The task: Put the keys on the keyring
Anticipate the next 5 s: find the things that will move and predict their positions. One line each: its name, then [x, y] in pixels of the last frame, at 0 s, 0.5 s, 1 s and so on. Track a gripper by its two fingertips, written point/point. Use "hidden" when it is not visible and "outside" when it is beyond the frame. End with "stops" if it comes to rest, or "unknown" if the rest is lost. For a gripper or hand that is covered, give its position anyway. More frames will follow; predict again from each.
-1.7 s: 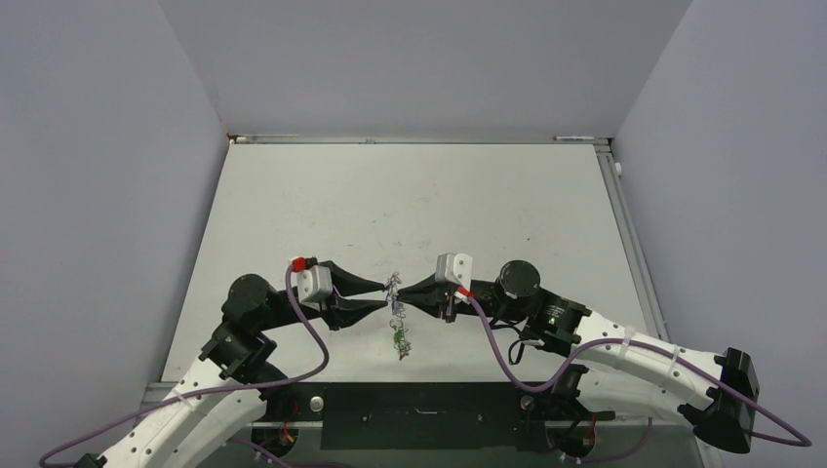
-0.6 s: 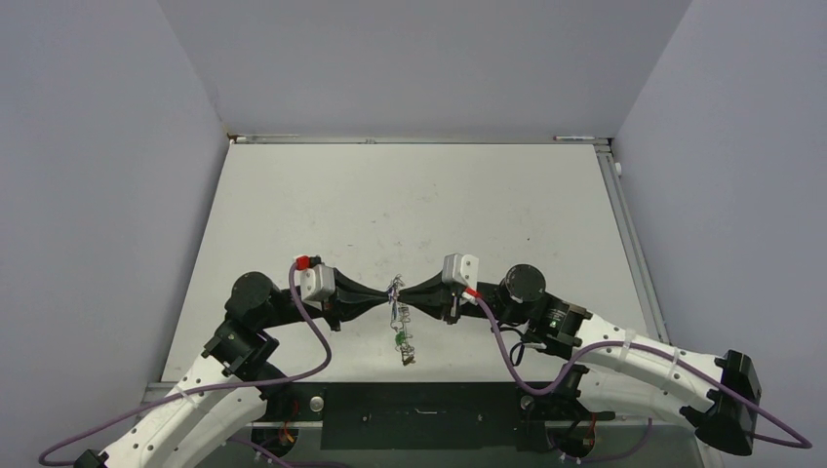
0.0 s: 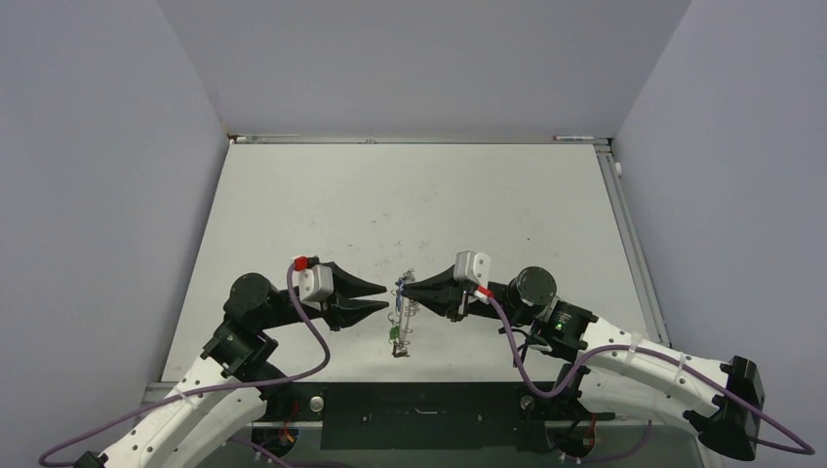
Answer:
robot's right gripper: [402, 291]/[403, 286] [397, 299]/[398, 294] [396, 301]/[397, 296] [396, 301]/[397, 296] [398, 297]/[399, 292] [400, 295]/[400, 290] [394, 296]/[395, 291] [392, 296]/[392, 291] [388, 297]/[389, 292] [387, 298]/[387, 293] [391, 313]/[392, 284]

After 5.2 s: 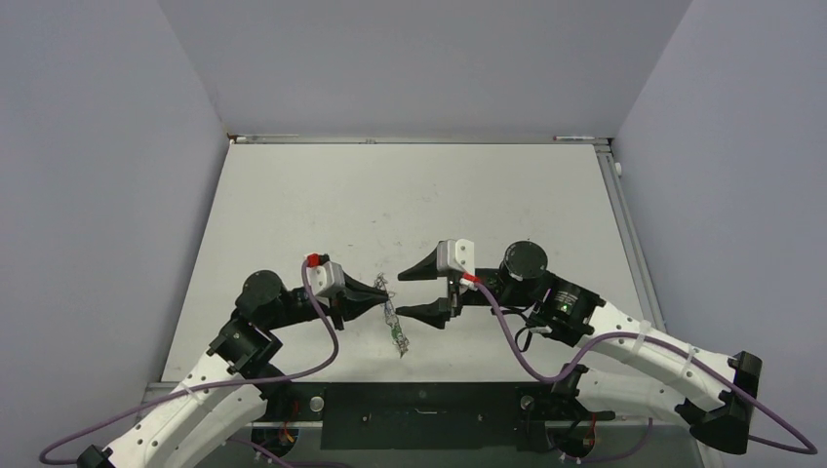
large metal keyring with tagged keys: [392, 312] [402, 332] [401, 328] [400, 329] [400, 330] [399, 331] [398, 333] [403, 323] stops
robot's left gripper: [388, 293]/[388, 296] [397, 311]/[398, 314] [398, 312]/[398, 315] [398, 312]/[398, 315] [398, 312]/[398, 315] [397, 314]/[397, 317] [391, 299]/[395, 322] [385, 288]/[391, 315] [391, 293]/[394, 310] [394, 295]/[396, 305] [394, 297]/[396, 303]
robot's right gripper: [395, 309]/[397, 277] [407, 316]/[408, 293] [402, 318]/[402, 302] [398, 316]/[398, 303] [397, 317]/[396, 310] [395, 318]/[395, 314] [395, 320]/[395, 315] [402, 308]/[402, 304] [405, 302]/[405, 297] stops

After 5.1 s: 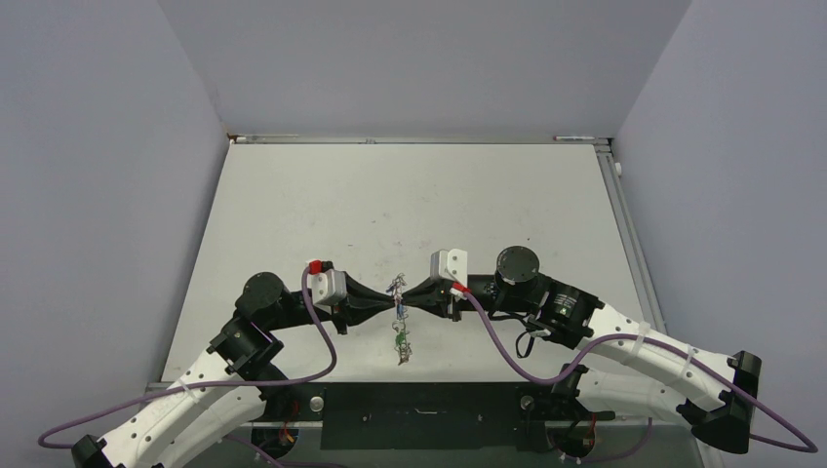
robot's left gripper: [395, 298]/[395, 302] [394, 299]/[395, 302] [394, 299]/[395, 302] [385, 279]/[392, 305] [381, 279]/[386, 300] [387, 287]/[390, 303] [389, 291]/[390, 300] [389, 293]/[390, 297] [388, 289]/[389, 292] [389, 293]/[389, 296] [391, 298]/[392, 301]
robot's right gripper: [401, 301]/[401, 295] [401, 300]/[401, 295] [404, 296]/[405, 291] [405, 293]/[406, 288] [400, 295]/[400, 290] [393, 298]/[394, 293] [392, 297]/[392, 292] [389, 296]/[389, 291] [391, 300]/[392, 282] [393, 299]/[394, 278] [395, 305]/[395, 288]

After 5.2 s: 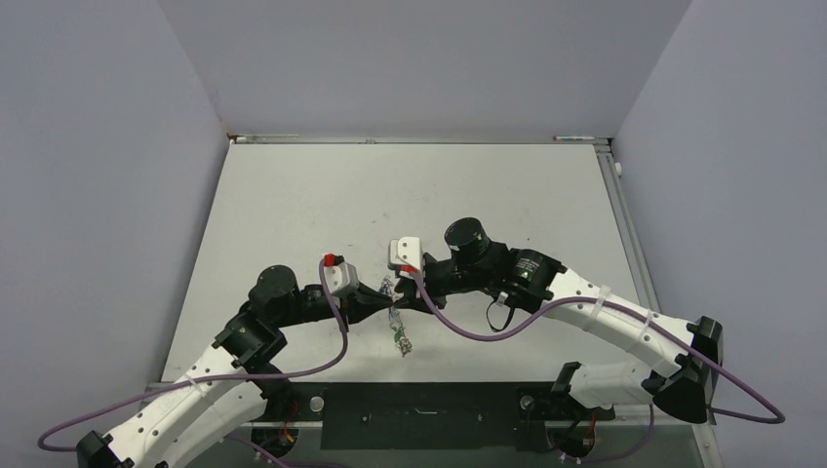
large metal keyring with tagged keys: [394, 315] [398, 320] [401, 315] [406, 306] [401, 302] [396, 298] [391, 297] [388, 298] [389, 297] [390, 302] [394, 305]
robot's left gripper: [392, 299]/[392, 302] [392, 299]/[392, 302] [389, 293]/[392, 304] [385, 285]/[389, 299] [386, 282]/[390, 297] [385, 276]/[392, 298] [385, 276]/[393, 299] [385, 281]/[387, 285] stops
robot's right gripper: [394, 304]/[394, 290] [393, 301]/[393, 295] [395, 303]/[395, 298] [400, 287]/[400, 282] [396, 285]/[397, 280] [392, 278]/[393, 273] [385, 271]/[386, 266] [383, 275]/[384, 270] [393, 274]/[394, 269] [390, 282]/[391, 277] [388, 284]/[389, 279]

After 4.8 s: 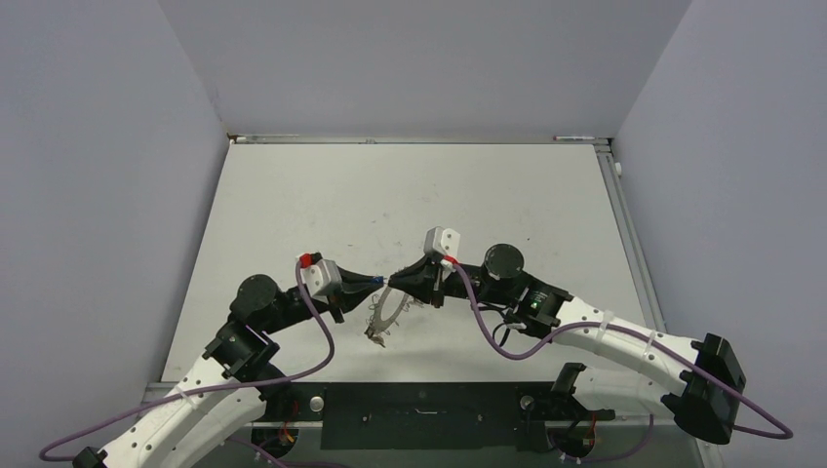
large metal keyring with tagged keys: [393, 305] [396, 304] [394, 303] [391, 303] [392, 305] [395, 298] [396, 281] [410, 264] [428, 250] [465, 248] [457, 267]
robot's left gripper: [383, 279]/[384, 282] [385, 282]/[386, 285] [387, 286]/[388, 289] [387, 287]/[388, 290] [385, 287]/[386, 290] [384, 288]/[385, 291] [384, 265]/[386, 267] [397, 239]/[399, 241] [419, 227]/[421, 229] [480, 218]/[483, 219] [423, 249]/[426, 249]
robot's right gripper: [388, 283]/[389, 279] [393, 283]/[394, 278] [398, 284]/[399, 279] [389, 285]/[390, 280] [391, 288]/[392, 283] [396, 294]/[398, 284] [421, 268]/[433, 251] [446, 257]/[463, 244] [465, 259]/[484, 250] [536, 252]/[561, 257] [526, 255]/[555, 263]

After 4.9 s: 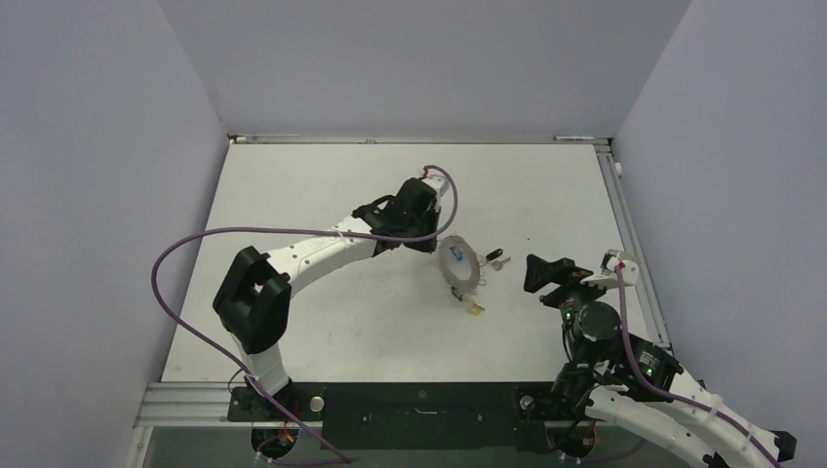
large metal keyring with tagged keys: [460, 265] [438, 279] [440, 282] [442, 283] [441, 283] [440, 283] [433, 283] [398, 280] [394, 270] [391, 260] [389, 255]
robot's left gripper: [434, 244]/[436, 245] [407, 262]/[409, 263] [414, 272]/[417, 273] [386, 259]/[407, 268] [353, 243]/[390, 261] [325, 250]/[363, 269] [325, 244]/[364, 263] [323, 242]/[361, 261] [322, 242]/[360, 262] [318, 240]/[358, 259] [313, 235]/[354, 252]
robot's right gripper: [529, 255]/[557, 263] [517, 254]/[548, 261] [513, 256]/[543, 262] [511, 256]/[541, 261] [493, 262]/[528, 266] [434, 283]/[467, 278] [407, 280]/[430, 275] [355, 271]/[375, 267] [382, 246]/[406, 243] [408, 224]/[440, 216] [437, 224]/[474, 217]

